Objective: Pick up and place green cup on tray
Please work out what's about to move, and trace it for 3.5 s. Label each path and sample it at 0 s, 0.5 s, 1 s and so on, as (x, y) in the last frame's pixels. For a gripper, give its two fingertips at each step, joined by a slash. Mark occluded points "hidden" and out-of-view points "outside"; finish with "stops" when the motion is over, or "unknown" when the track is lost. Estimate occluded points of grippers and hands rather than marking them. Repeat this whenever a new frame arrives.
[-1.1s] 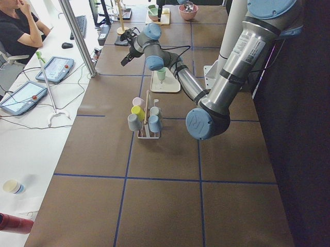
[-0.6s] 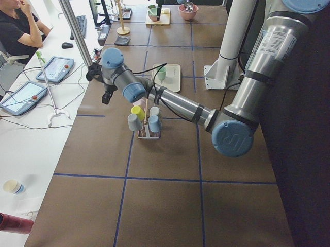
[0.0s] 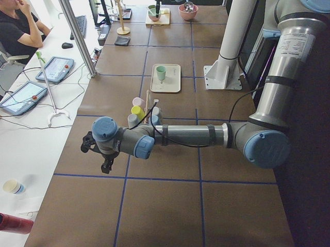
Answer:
robot's left gripper: (110, 170)/(117, 152) (124, 192)/(131, 174) (128, 188)/(134, 170) (130, 188)/(136, 170) (136, 192)/(141, 173) (142, 188)/(147, 169) stops
robot's right gripper: (159, 20)/(159, 15) (160, 10)/(159, 7) (162, 7)/(161, 4) (165, 7)/(165, 4) stops

